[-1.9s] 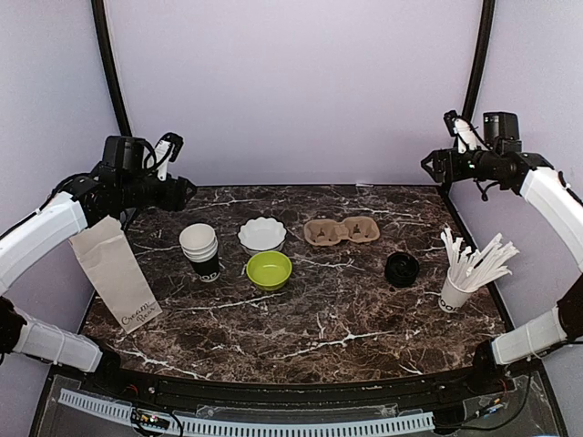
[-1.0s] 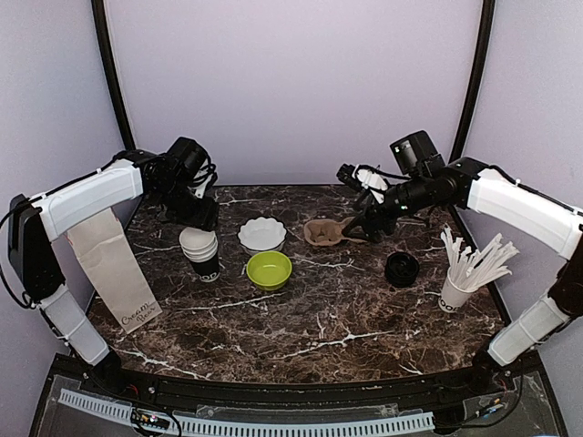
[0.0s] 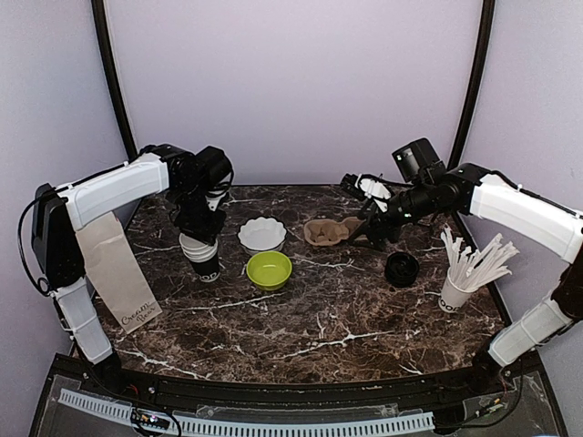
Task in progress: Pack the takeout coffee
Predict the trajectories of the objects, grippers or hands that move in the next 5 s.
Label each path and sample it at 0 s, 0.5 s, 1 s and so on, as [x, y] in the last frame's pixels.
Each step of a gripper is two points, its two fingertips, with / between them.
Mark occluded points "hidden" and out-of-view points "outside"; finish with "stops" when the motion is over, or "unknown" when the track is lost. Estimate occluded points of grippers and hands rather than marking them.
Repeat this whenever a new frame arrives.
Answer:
black paper coffee cup: [200, 248] [199, 249] [202, 241] [206, 234] [203, 224] [199, 211] [199, 199] [256, 221] [286, 275] hidden [296, 315]
stack of paper cups: [202, 255] [201, 256] [206, 249] [210, 242] [208, 236] [205, 230] [205, 220] stops
robot's left gripper: [208, 242]/[214, 244] [208, 241]/[209, 242] [206, 243]/[207, 243] [210, 225]/[211, 226] [205, 220]/[206, 221] [210, 204]/[211, 205] [207, 189]/[208, 189] [236, 182]/[237, 182] [284, 283]/[284, 284] [290, 330]/[290, 331] [296, 329]/[297, 340]
robot's right gripper: [349, 242]/[359, 217] [349, 243]/[359, 219] [350, 243]/[359, 218] [336, 239]/[345, 213] [310, 236]/[317, 214] [311, 235]/[319, 213] [313, 238]/[322, 216] [331, 237]/[340, 212] [373, 229]/[383, 210] [374, 257]/[382, 240] [382, 274]/[389, 259]

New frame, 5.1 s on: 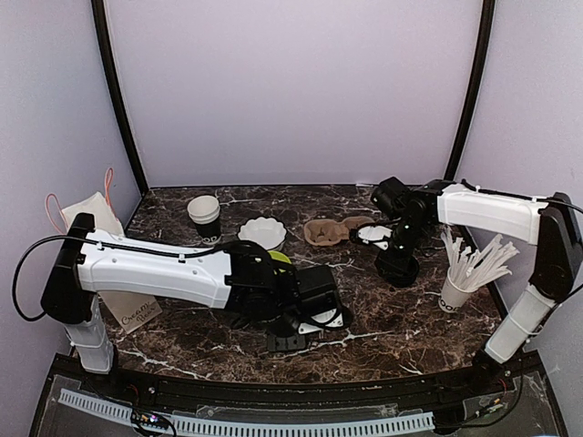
black plastic cup lid: [402, 267] [402, 267] [402, 267] [402, 267] [398, 259] [377, 220] [343, 167] [346, 170] [346, 172] [344, 173] [340, 176]
robot's left gripper: [296, 326]/[297, 341] [309, 297]/[315, 326] [305, 295]/[313, 324] [302, 297]/[309, 325] [300, 290]/[308, 319] [282, 212]/[310, 248] [285, 160]/[316, 192] [321, 168]/[345, 199] [333, 175]/[351, 202] [333, 173]/[351, 200] [333, 171]/[349, 196]
robot's right gripper: [382, 275]/[389, 260] [391, 275]/[398, 263] [392, 278]/[399, 268] [394, 280]/[397, 275] [395, 274]/[396, 272] [365, 218]/[365, 217] [349, 178]/[348, 177] [354, 183]/[353, 182] [354, 187]/[353, 185] stops

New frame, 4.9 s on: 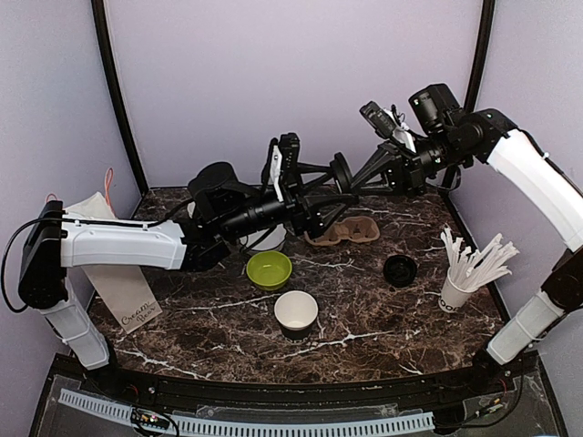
black plastic cup lid: [343, 173] [327, 188] [304, 218] [298, 278] [298, 297] [297, 303] stops
robot's left gripper: [333, 171]/[351, 197] [331, 177]/[347, 197] [288, 209]/[305, 231] [282, 277]/[295, 306] [290, 281]/[302, 310] [287, 287]/[298, 316] [289, 289]/[300, 317] [287, 287]/[298, 316] [288, 290]/[299, 319] [287, 291]/[301, 326] [284, 275]/[304, 314]
robot's right gripper: [352, 191]/[350, 189] [354, 195]/[348, 185] [355, 209]/[362, 199] [347, 239]/[354, 229] [348, 249]/[356, 238] [348, 253]/[355, 243] [347, 256]/[354, 246] [347, 258]/[353, 249] [347, 259]/[353, 249] [347, 261]/[354, 251] [348, 267]/[354, 258]

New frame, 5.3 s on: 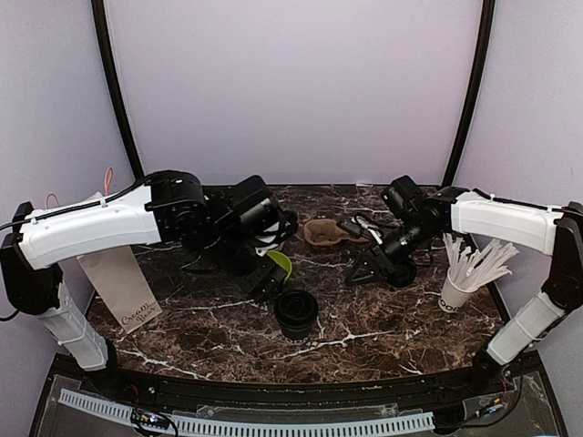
robot's left gripper: [252, 269]/[279, 292] [260, 286]/[277, 286] [268, 290]/[279, 289] [271, 301]/[281, 300] [267, 299]/[280, 298] [267, 305]/[276, 304] [271, 307]/[277, 307] [269, 307]/[278, 306] [258, 289]/[275, 289] [263, 290]/[274, 289] [268, 300]/[278, 298]
robot's right gripper: [346, 283]/[349, 279] [329, 298]/[331, 297] [321, 302]/[323, 301] [318, 304]/[320, 304] [317, 305]/[319, 305] [317, 306]/[319, 305] [316, 308]/[319, 308] [317, 301]/[320, 301] [319, 284]/[323, 280] [330, 309]/[334, 305] [320, 318]/[324, 315]

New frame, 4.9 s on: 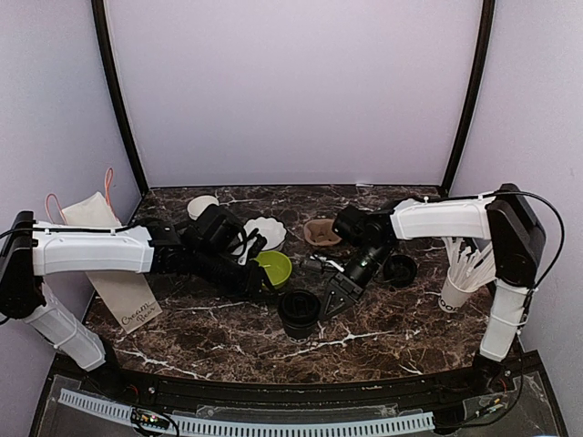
black paper coffee cup: [299, 317] [298, 316] [298, 316] [297, 315] [296, 313] [295, 312] [295, 312] [295, 312] [295, 312] [328, 266] [384, 202]
black plastic cup lid: [300, 306] [299, 305] [298, 305] [298, 304] [297, 300] [295, 301] [295, 301] [295, 301] [295, 301] [330, 252] [388, 188]
robot's left gripper: [267, 298]/[276, 297] [270, 300]/[280, 299] [272, 306]/[278, 305] [272, 303]/[277, 302] [263, 300]/[273, 300] [253, 273]/[273, 275] [225, 248]/[252, 251] [214, 239]/[241, 241] [214, 241]/[242, 243] [217, 244]/[244, 247] [222, 247]/[249, 251]
robot's right gripper: [321, 319]/[325, 316] [318, 318]/[323, 315] [318, 317]/[324, 315] [319, 316]/[324, 313] [319, 301]/[324, 295] [328, 289]/[331, 277] [307, 300]/[301, 263] [303, 318]/[294, 283] [301, 317]/[295, 289] [330, 257]/[333, 233] [399, 181]/[415, 170]

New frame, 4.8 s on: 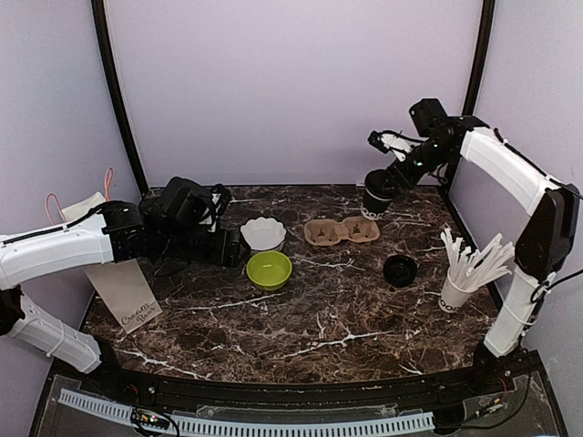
black paper coffee cup: [377, 198] [400, 212] [411, 220] hidden hidden hidden hidden hidden hidden hidden hidden
stack of paper cups: hidden hidden hidden [205, 220] [205, 220] [205, 220] [205, 220] [205, 220] [199, 213] [198, 213] [206, 208]
black plastic cup lid: [381, 183] [403, 198] [414, 207] hidden hidden hidden hidden hidden hidden hidden hidden
robot's left gripper: [222, 246]/[249, 250] [223, 247]/[250, 251] [227, 242]/[254, 248] [218, 211]/[242, 214] [206, 193]/[226, 196] [210, 202]/[222, 205] [214, 208]/[218, 210] [214, 208]/[217, 209] [215, 203]/[216, 203] [209, 200]/[210, 200] [215, 187]/[215, 187]
robot's right gripper: [379, 190]/[392, 176] [410, 202]/[426, 195] [405, 209]/[428, 201] [396, 212]/[415, 197] [369, 262]/[373, 240] [366, 264]/[369, 241] stops

